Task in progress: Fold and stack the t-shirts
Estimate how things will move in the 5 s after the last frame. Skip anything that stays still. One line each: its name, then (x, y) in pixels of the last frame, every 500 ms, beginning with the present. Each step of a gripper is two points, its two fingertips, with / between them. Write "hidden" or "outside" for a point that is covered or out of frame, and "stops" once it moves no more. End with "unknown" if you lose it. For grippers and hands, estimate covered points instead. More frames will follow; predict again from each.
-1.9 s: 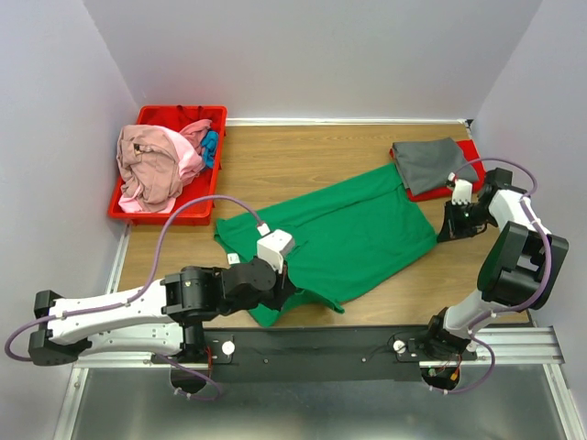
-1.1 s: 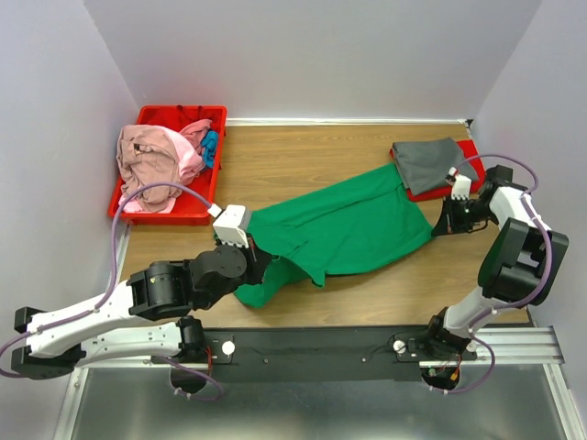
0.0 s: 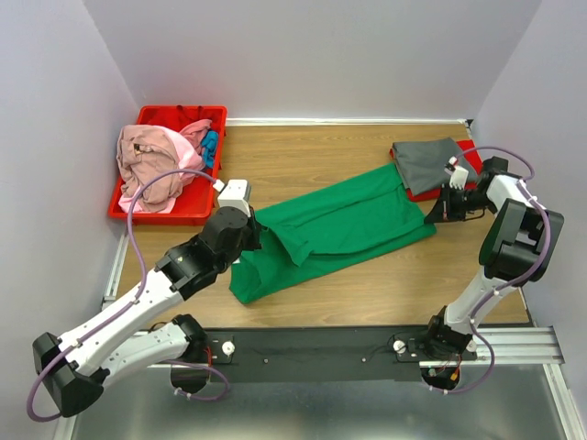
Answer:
robot's left gripper: (260, 224)/(260, 224) (254, 221)/(254, 221) (250, 218)/(250, 218) (250, 208)/(250, 208) (249, 205)/(249, 205) (250, 200)/(250, 200) (252, 198)/(252, 198) (256, 200)/(256, 200) (263, 205)/(263, 205) (261, 202)/(261, 202) (242, 196)/(257, 197)
robot's right gripper: (426, 221)/(426, 221) (422, 216)/(422, 216) (418, 209)/(418, 209) (417, 208)/(417, 208) (417, 208)/(417, 208) (418, 207)/(418, 207) (418, 207)/(418, 207) (416, 203)/(425, 205) (414, 206)/(424, 206) (333, 230)/(336, 216) (293, 233)/(294, 216)

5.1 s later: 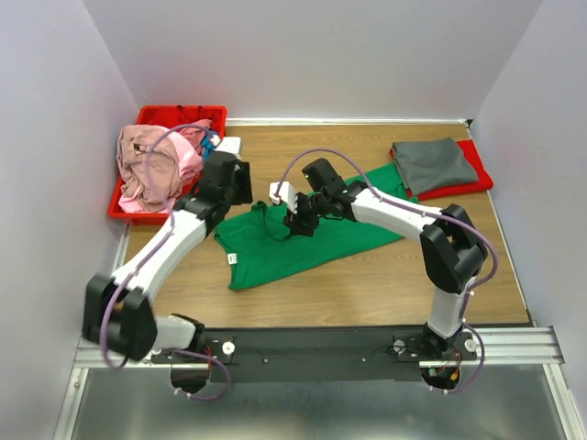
green t-shirt: (322, 227) (322, 227) (322, 227) (322, 227) (322, 227) (322, 227) (318, 251) (316, 262) (316, 263) (317, 264) (323, 248)
robot's left gripper: (234, 188)/(250, 189) (197, 196)/(217, 195) (196, 197)/(216, 196) (196, 197)/(216, 196) (195, 197)/(215, 196) (194, 197)/(215, 196) stops
robot's right gripper: (290, 234)/(292, 217) (281, 245)/(281, 229) (281, 222)/(281, 222) (289, 209)/(301, 189) (318, 270)/(313, 245) (321, 265)/(318, 253) (320, 291)/(319, 291) (315, 293)/(307, 271) (267, 249)/(270, 232) (266, 253)/(267, 245) (292, 219)/(292, 219)

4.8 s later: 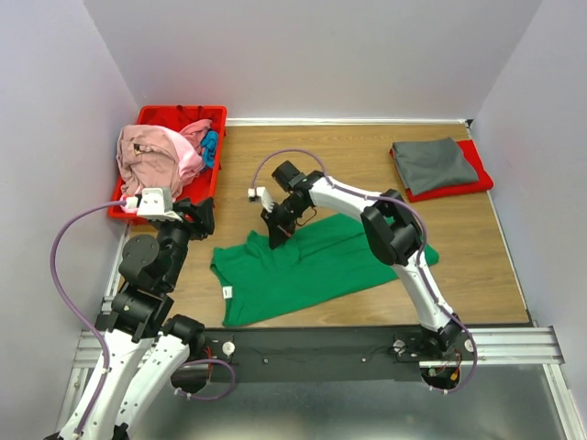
green t-shirt: (318, 265) (330, 223) (336, 197) (336, 197) (335, 197) (335, 197) (335, 197) (337, 213) (338, 225) stops
robot's left gripper: (190, 197)/(210, 196) (190, 197)/(211, 196) (192, 196)/(212, 196) (193, 196)/(213, 196) (202, 196)/(223, 197) (205, 196)/(233, 200) (205, 196)/(232, 201) (205, 196)/(233, 201) (216, 196)/(242, 203) (271, 228)/(287, 224) (265, 206)/(280, 197)
robot's right gripper: (272, 247)/(272, 247) (326, 173)/(326, 173) (311, 162)/(313, 162) (312, 144)/(324, 143) (327, 169)/(343, 156) (373, 265)/(381, 239) (395, 264)/(399, 255) (363, 289)/(363, 289) (372, 239)/(384, 222) (387, 226)/(402, 221) (386, 226)/(400, 220)

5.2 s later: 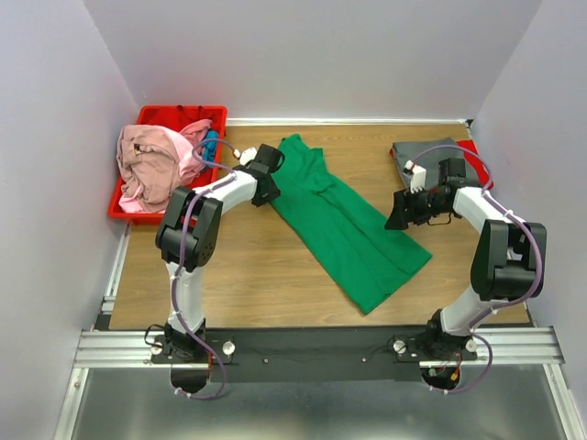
green t-shirt: (338, 225) (334, 220) (330, 216) (330, 216) (333, 222) (347, 244) stops
robot's left gripper: (263, 201)/(270, 197) (259, 182)/(259, 182) (245, 157)/(262, 156) (290, 235)/(304, 239) (307, 258)/(320, 264) (301, 251)/(315, 257) (283, 232)/(299, 238) (277, 231)/(296, 236) stops
robot's right gripper: (386, 226)/(400, 221) (384, 230)/(397, 223) (364, 199)/(375, 192) (364, 210)/(374, 208) (372, 226)/(372, 226) (384, 247)/(396, 240) (353, 173)/(364, 173) (353, 170)/(354, 171) (357, 161)/(357, 161) (342, 173)/(342, 173) (323, 183)/(323, 183)

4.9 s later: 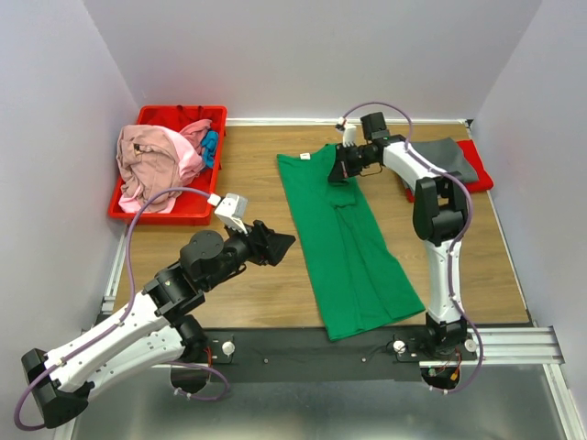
robot's left gripper: (275, 231)/(294, 236) (274, 230)/(293, 236) (271, 232)/(293, 239) (272, 234)/(294, 241) (310, 264)/(326, 279) (341, 327)/(351, 349) (340, 326)/(344, 334) (340, 331)/(340, 331) (338, 322)/(338, 322) (342, 315)/(342, 315) (342, 317)/(342, 317)
robot's right gripper: (328, 180)/(328, 180) (305, 182)/(308, 181) (330, 176)/(332, 175) (344, 197)/(345, 197) (357, 187)/(373, 171) (374, 264)/(382, 238) (376, 262)/(385, 236) (387, 275)/(393, 249) (407, 308)/(399, 283) (410, 307)/(398, 285) (403, 297)/(397, 283)

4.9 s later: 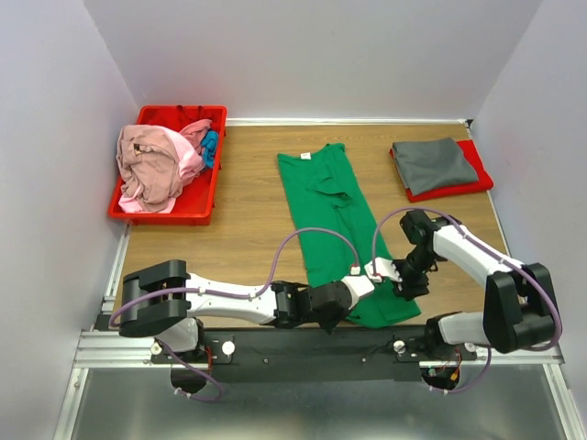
green t-shirt: (344, 239) (342, 236) (333, 220) (331, 217) (330, 218) (329, 218) (329, 210) (327, 197) (324, 192) stops
robot's left gripper: (342, 317)/(342, 317) (336, 309)/(336, 309) (333, 290)/(333, 290) (335, 292)/(335, 292) (335, 293)/(335, 293) (335, 296)/(335, 296) (329, 276)/(329, 276) (311, 215)/(311, 215) (299, 201)/(299, 201) (296, 196)/(296, 196) (296, 191)/(296, 191)
robot's right gripper: (406, 300)/(399, 285) (396, 287)/(395, 280) (385, 260)/(385, 253) (393, 283)/(387, 265) (394, 293)/(388, 277) (391, 284)/(391, 284) (382, 248)/(382, 248) (359, 202)/(359, 202) (349, 186)/(349, 186) (347, 179)/(347, 179) (347, 179)/(347, 179)

